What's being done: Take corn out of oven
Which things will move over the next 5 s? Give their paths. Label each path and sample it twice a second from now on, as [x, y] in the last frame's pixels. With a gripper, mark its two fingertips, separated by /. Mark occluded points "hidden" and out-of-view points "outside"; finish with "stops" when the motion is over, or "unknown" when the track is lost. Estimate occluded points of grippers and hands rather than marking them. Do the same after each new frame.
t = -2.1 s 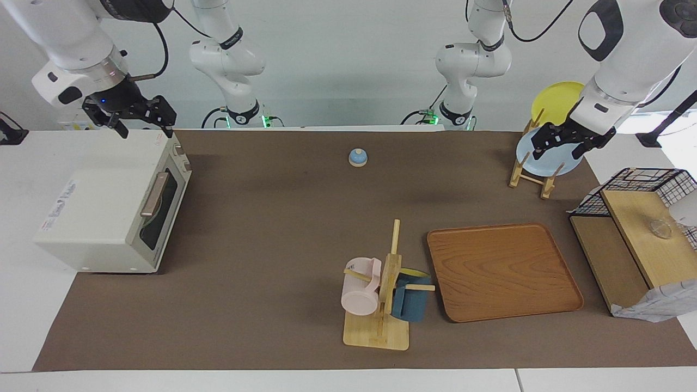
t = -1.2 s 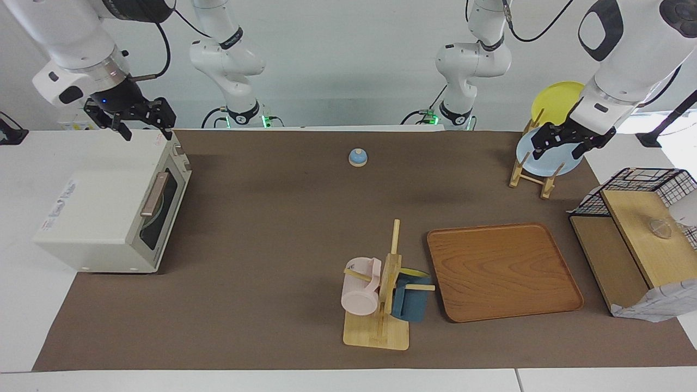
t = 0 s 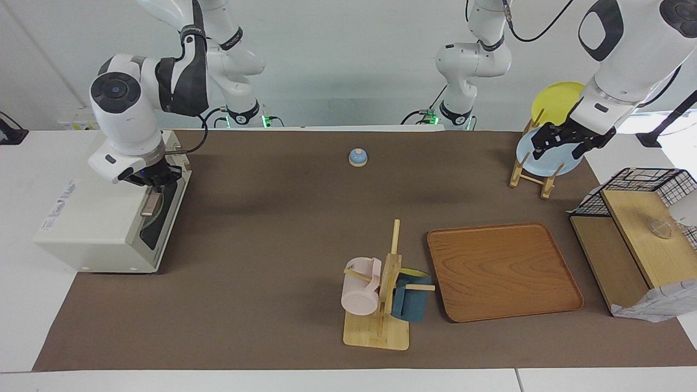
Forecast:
toaster oven door: [159, 211] [159, 211] [164, 212] [186, 219] [196, 225] stops
pale green plate: hidden hidden [139, 206] [151, 207] [160, 209] [161, 209] [161, 209] [161, 209] [161, 209] [179, 212] [252, 208]
yellow corn cob: hidden hidden [146, 203] [158, 203] [168, 204] [170, 205] [170, 205] [170, 205] [170, 205] [184, 209] [248, 205]
robot's right gripper: [158, 189]/[159, 189] [158, 192]/[158, 192] [170, 195]/[171, 195] [213, 214]/[214, 214] [228, 233]/[228, 233] [236, 234]/[241, 234] [190, 208]/[212, 209] [182, 209]/[203, 211] [186, 212]/[202, 213] [200, 212]/[201, 212] [289, 199]/[289, 199]

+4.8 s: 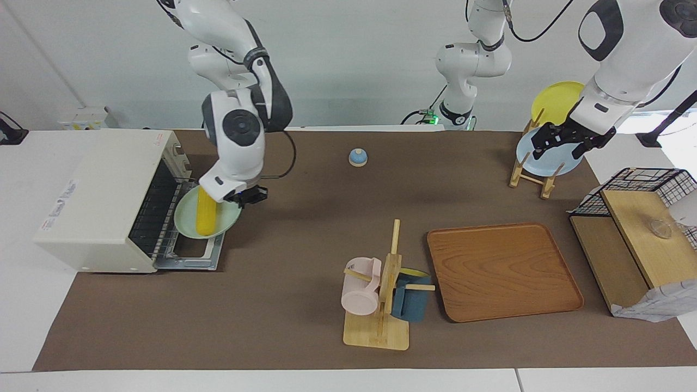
toaster oven door: [197, 225] [197, 225] [197, 225] [197, 225] [197, 225] [197, 225] [197, 225] [196, 225] [195, 223] [177, 215] [164, 212]
pale green plate: [207, 211] [311, 203] [357, 212] stops
yellow corn cob: [207, 208] [303, 200] [350, 209] [351, 210] [351, 209] [353, 211] [358, 212] [429, 234] [512, 261] [516, 277] [516, 277]
robot's left gripper: [539, 155]/[576, 153] [539, 155]/[576, 153] [539, 155]/[576, 153] [502, 156]/[538, 156] [366, 181]/[395, 178] [344, 205]/[369, 201] [351, 211]/[366, 208] [421, 228]/[436, 222] [504, 259]/[521, 254] [528, 246]/[557, 238] [531, 160]/[563, 154]
robot's right gripper: [240, 206]/[240, 206] [344, 202]/[345, 202] [380, 213]/[387, 215] [315, 214]/[339, 219] [245, 225]/[254, 226] [233, 227]/[237, 227] [232, 230]/[236, 230] [231, 229]/[234, 230] [226, 227]/[227, 227] [200, 211]/[201, 211] [172, 200]/[173, 200]

